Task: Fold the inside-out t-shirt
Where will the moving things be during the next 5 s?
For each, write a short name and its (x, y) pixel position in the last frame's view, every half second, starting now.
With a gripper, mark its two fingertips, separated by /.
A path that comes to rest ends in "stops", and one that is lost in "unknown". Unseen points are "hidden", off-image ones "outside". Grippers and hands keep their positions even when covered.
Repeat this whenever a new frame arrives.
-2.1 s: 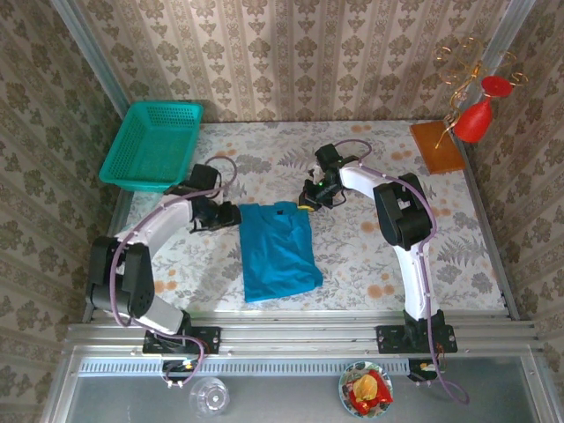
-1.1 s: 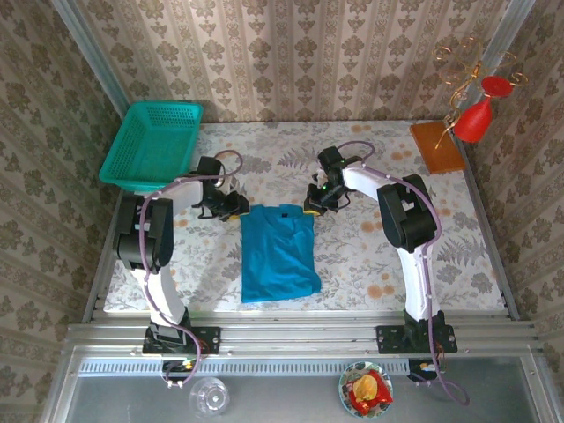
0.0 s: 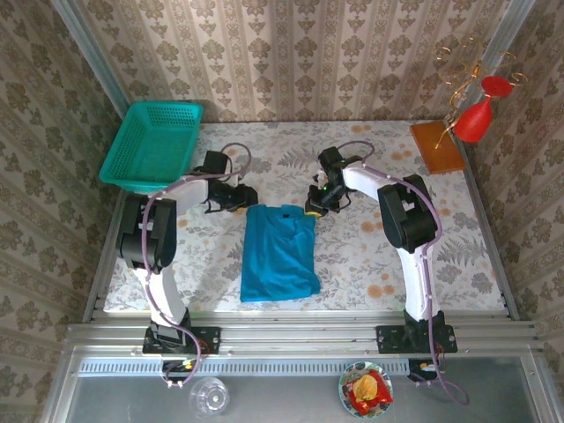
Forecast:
blue t-shirt: (279, 255) (279, 255) (279, 255) (279, 251) (284, 195) (289, 177) (284, 224) (281, 233) stops
robot's left gripper: (249, 205)/(257, 203) (246, 210)/(257, 207) (253, 213)/(260, 210) (258, 211)/(259, 211) (256, 151)/(257, 151) (258, 163)/(258, 163) (253, 208)/(254, 208) (249, 211)/(250, 211) (249, 217)/(250, 216) (244, 217)/(251, 214) (252, 220)/(258, 218)
robot's right gripper: (308, 215)/(309, 215) (308, 215)/(309, 216) (308, 215)/(309, 216) (309, 214)/(310, 215) (313, 158)/(314, 159) (324, 159)/(325, 159) (312, 212)/(313, 212) (308, 217)/(309, 217) (309, 217)/(309, 218) (310, 214)/(318, 216) (306, 209)/(317, 211)

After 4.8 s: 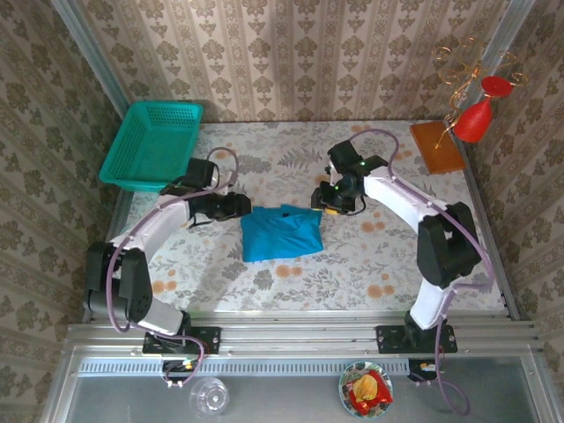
blue t-shirt: (281, 233) (281, 233) (283, 233) (284, 233) (284, 233) (283, 232) (281, 231) (286, 228) (299, 224) (340, 214) (401, 200)
robot's left gripper: (243, 212)/(251, 210) (254, 239)/(257, 238) (255, 231)/(260, 230) (270, 245)/(272, 245) (268, 247)/(272, 247) (247, 207)/(256, 205) (251, 218)/(255, 218) (252, 214)/(256, 213) (246, 208)/(256, 206) (228, 198)/(240, 195) (222, 216)/(234, 213)
robot's right gripper: (314, 208)/(326, 211) (298, 225)/(306, 228) (298, 220)/(307, 223) (276, 213)/(282, 216) (278, 206)/(284, 210) (295, 190)/(303, 193) (315, 220)/(330, 225) (305, 222)/(317, 228) (312, 224)/(313, 224) (371, 204)/(372, 204) (435, 189)/(436, 189)

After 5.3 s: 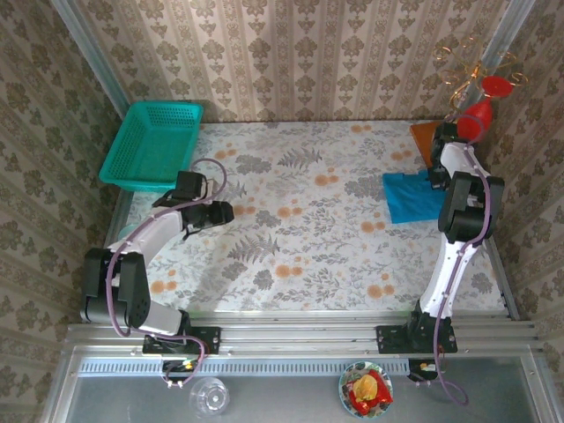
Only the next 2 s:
blue t-shirt: (421, 197) (428, 195) (432, 193) stops
robot's left gripper: (218, 218)/(230, 215) (202, 216)/(224, 211) (171, 210)/(203, 208) (175, 203)/(205, 204) (174, 200)/(203, 202)
robot's right gripper: (451, 187)/(452, 186) (453, 181)/(476, 178) (405, 191)/(437, 195) (386, 197)/(416, 200) (376, 196)/(406, 196)

